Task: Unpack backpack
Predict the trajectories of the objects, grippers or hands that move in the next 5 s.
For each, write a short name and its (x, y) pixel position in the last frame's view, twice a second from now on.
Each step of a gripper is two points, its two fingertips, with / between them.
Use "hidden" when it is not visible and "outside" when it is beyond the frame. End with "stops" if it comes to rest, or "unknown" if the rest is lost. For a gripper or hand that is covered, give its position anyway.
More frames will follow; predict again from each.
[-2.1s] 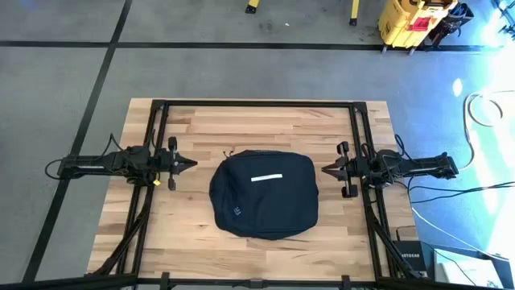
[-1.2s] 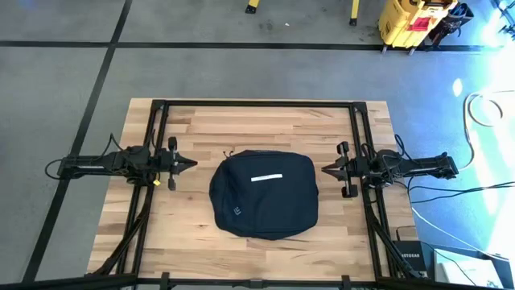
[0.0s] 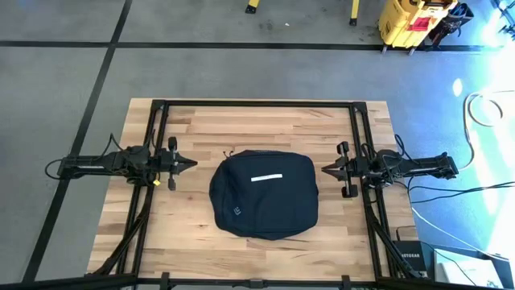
robot's left gripper: (199, 164)/(199, 164) (199, 164)/(199, 164) (199, 164)/(199, 164) (199, 164)/(199, 164) (199, 164)/(199, 164) (199, 164)/(199, 164) (198, 157)/(198, 157) (197, 161)/(197, 161) (195, 159)/(195, 159) (207, 173)/(207, 173) (215, 168)/(215, 168)
robot's right gripper: (321, 170)/(321, 169) (321, 170)/(321, 169) (321, 170)/(321, 169) (321, 170)/(321, 169) (321, 170)/(321, 169) (321, 170)/(321, 169) (326, 167)/(326, 167) (333, 161)/(333, 160) (315, 164)/(315, 164) stops

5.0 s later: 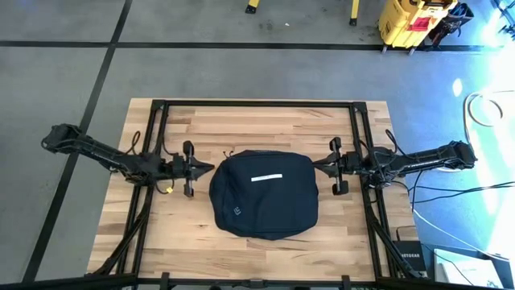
navy blue backpack: (264, 194) (264, 194) (264, 194) (265, 195) (265, 195) (262, 188) (255, 174) (255, 167) (261, 177) (264, 215) (264, 217)
robot's left gripper: (215, 168)/(215, 168) (210, 197)/(205, 208) (209, 186)/(211, 192) (218, 188)/(221, 193) (224, 191)/(225, 193) (225, 168)/(225, 168) (227, 125)/(227, 125) (259, 120)/(259, 120) (272, 147)/(272, 147) (278, 169)/(278, 169) (278, 157)/(278, 162)

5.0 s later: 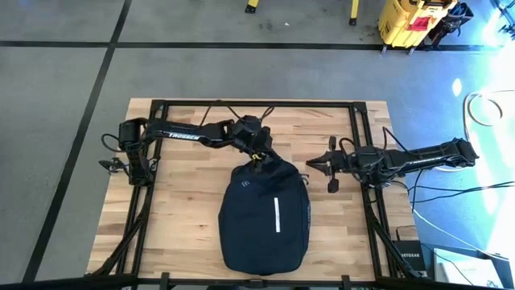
robot's left gripper: (278, 157)/(278, 162) (282, 145)/(279, 163) (277, 156)/(277, 174) (284, 160)/(284, 177) (278, 161)/(277, 177) (275, 169)/(275, 177) (279, 175)/(279, 175) (277, 171)/(277, 171) stops
robot's right gripper: (306, 165)/(306, 165) (306, 173)/(305, 163) (302, 176)/(302, 166) (302, 176)/(301, 166) (302, 176)/(301, 166) (303, 180)/(302, 170) (299, 182)/(298, 172) (299, 181)/(298, 172) (300, 185)/(299, 175) (301, 186)/(299, 176) (295, 188)/(294, 178)

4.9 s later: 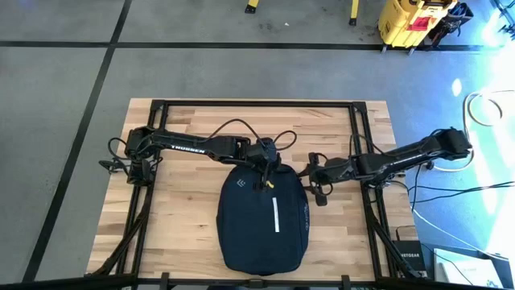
robot's right gripper: (295, 188)/(294, 179) (294, 184)/(294, 180) (299, 185)/(299, 185) (302, 194)/(302, 194) (304, 194)/(304, 194) (303, 197)/(303, 197) (302, 196)/(302, 196) (303, 194)/(303, 194) (303, 193)/(302, 189) (302, 200)/(299, 195) (299, 204)/(296, 199)

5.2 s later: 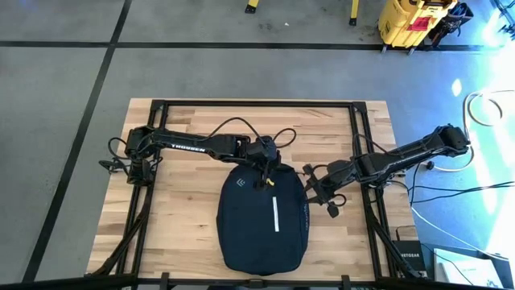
navy blue backpack: (263, 218) (263, 218) (263, 218) (263, 218) (263, 218) (263, 218) (262, 219) (261, 221) (260, 221) (259, 210) (257, 199)
robot's left gripper: (276, 167)/(276, 167) (276, 167)/(276, 167) (276, 168)/(276, 168) (276, 168)/(276, 168) (276, 169)/(276, 169) (276, 169)/(276, 169) (276, 169)/(276, 169) (276, 170)/(276, 170) (275, 164)/(275, 164) (270, 152)/(270, 152) (267, 141)/(267, 141)
robot's right gripper: (299, 204)/(296, 199) (300, 204)/(297, 200) (297, 206)/(294, 201) (296, 206)/(293, 202) (299, 203)/(296, 199) (294, 208)/(291, 204) (289, 222)/(285, 218) (290, 229)/(286, 225) (293, 233)/(288, 230) (299, 242)/(294, 239) (302, 246)/(297, 242)

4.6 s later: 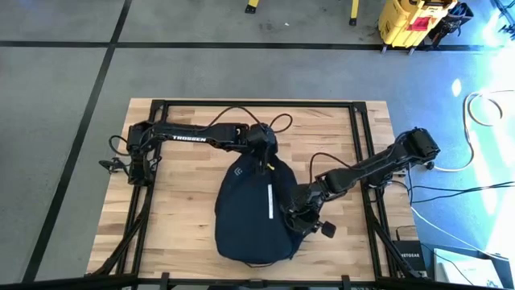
navy blue backpack: (259, 208) (257, 196) (255, 185) (253, 178) (252, 177) (253, 176) (253, 182) (254, 182) (256, 178) stops
robot's left gripper: (270, 151)/(270, 151) (266, 139)/(266, 139) (265, 128)/(265, 128) (266, 125)/(266, 125) (269, 125)/(269, 125) (273, 129)/(273, 129) (277, 134)/(277, 134) (273, 127)/(273, 127) (270, 131)/(271, 132) (269, 146)/(270, 157) (263, 187)/(263, 198)
robot's right gripper: (300, 243)/(295, 240) (302, 246)/(297, 243) (294, 245)/(289, 242) (285, 247)/(280, 244) (280, 248)/(275, 244) (278, 245)/(274, 242) (278, 245)/(274, 241) (276, 241)/(272, 237) (270, 225)/(267, 221) (272, 218)/(269, 214) (287, 224)/(284, 220)

